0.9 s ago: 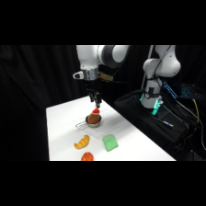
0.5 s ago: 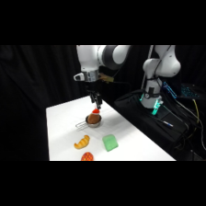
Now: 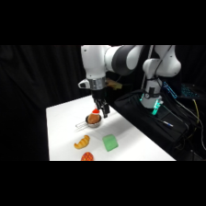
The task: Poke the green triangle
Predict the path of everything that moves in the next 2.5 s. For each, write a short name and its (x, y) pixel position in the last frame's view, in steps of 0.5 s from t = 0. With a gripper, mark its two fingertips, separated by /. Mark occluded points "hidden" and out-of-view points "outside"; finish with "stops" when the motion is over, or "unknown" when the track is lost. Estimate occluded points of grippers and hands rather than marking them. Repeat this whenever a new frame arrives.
black robot gripper: (106, 117)/(104, 115) (106, 125)/(105, 123) (107, 132)/(105, 130) (107, 139)/(106, 137) (105, 143)/(104, 141) (106, 141)/(105, 139)

